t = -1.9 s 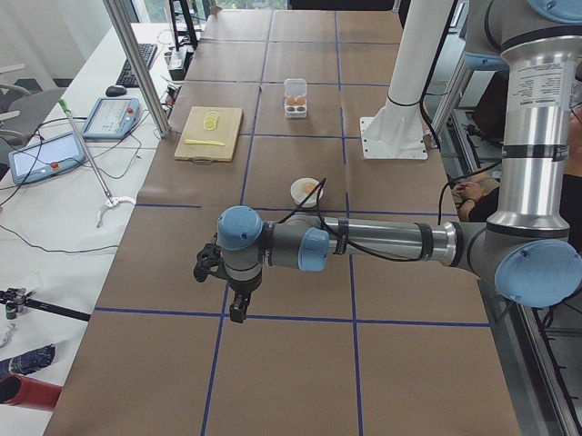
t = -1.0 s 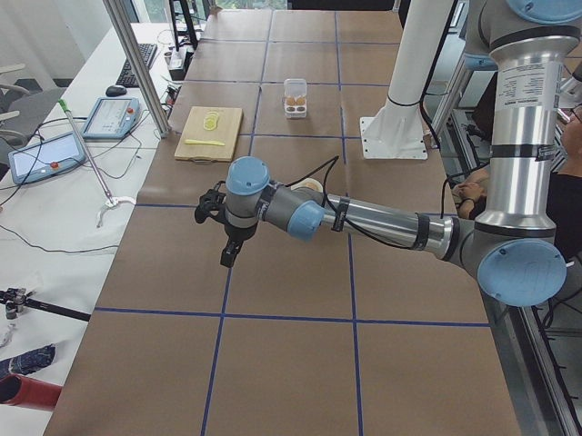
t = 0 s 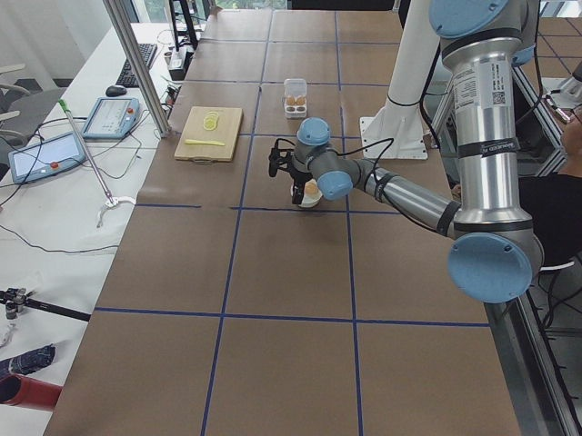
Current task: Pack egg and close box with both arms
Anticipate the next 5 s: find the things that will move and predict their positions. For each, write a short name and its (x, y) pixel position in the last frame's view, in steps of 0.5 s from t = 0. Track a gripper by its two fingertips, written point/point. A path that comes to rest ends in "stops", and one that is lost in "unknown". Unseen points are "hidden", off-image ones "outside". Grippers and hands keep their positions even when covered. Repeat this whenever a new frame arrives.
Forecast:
brown egg: (310, 189) (310, 189) (310, 189) (310, 189) (310, 189) (310, 189) (310, 190) (310, 191) (310, 191) (310, 191) (301, 164)
robot's left gripper: (294, 202)/(297, 180) (303, 192)/(303, 174) (305, 195)/(306, 179) (308, 197)/(309, 183) (310, 198)/(311, 183) (309, 198)/(310, 184) (310, 199)/(310, 186) (311, 202)/(312, 189) (313, 202)/(313, 190) (313, 201)/(313, 190) (309, 193)/(309, 184)

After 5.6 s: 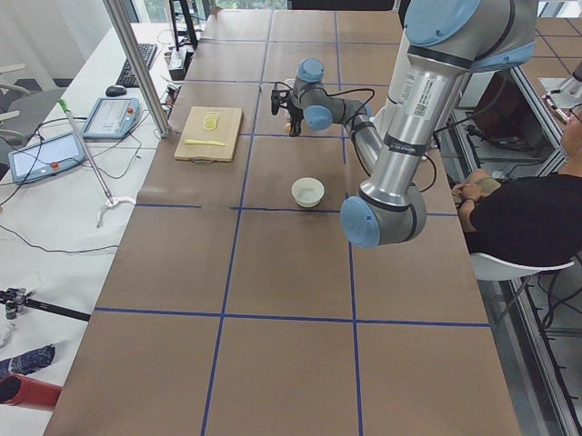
brown egg: (289, 128) (288, 111) (290, 105) (291, 102) (291, 103) (291, 103) (291, 103) hidden hidden hidden hidden
robot's left gripper: (292, 139)/(292, 129) (293, 109)/(294, 98) (298, 105)/(300, 96) (296, 105)/(298, 96) (292, 106)/(295, 87) (285, 114)/(287, 95) (261, 118)/(265, 100) (235, 133)/(243, 115) (220, 157)/(233, 141) (213, 171)/(228, 155) (212, 195)/(228, 178)
robot's right gripper: (291, 2)/outside (290, 2)/outside (289, 2)/outside (290, 3)/outside (287, 1)/outside (278, 11)/(282, 7) (280, 43)/(283, 41) (290, 66)/(290, 66) (297, 89)/(297, 89) (300, 104)/(300, 104) (284, 90)/(286, 87)

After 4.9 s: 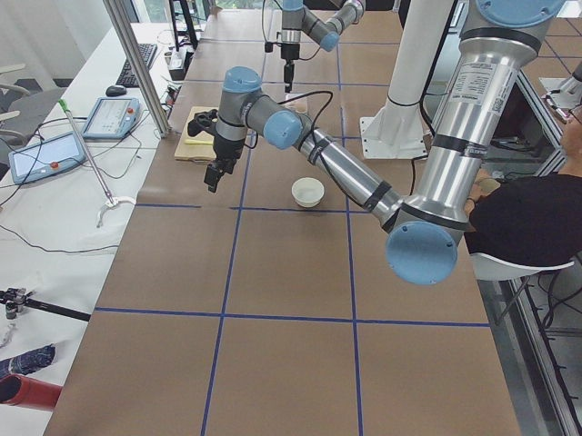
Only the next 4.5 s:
robot's left gripper: (213, 191)/(228, 174) (204, 223)/(223, 204) (196, 258)/(217, 237) (212, 301)/(230, 273) (239, 324)/(251, 293) stops
robot's right gripper: (288, 94)/(290, 92) (270, 57)/(273, 50) (277, 21)/(277, 12) (285, 4)/outside (286, 1)/outside outside (290, 0)/outside (286, 1)/outside stops

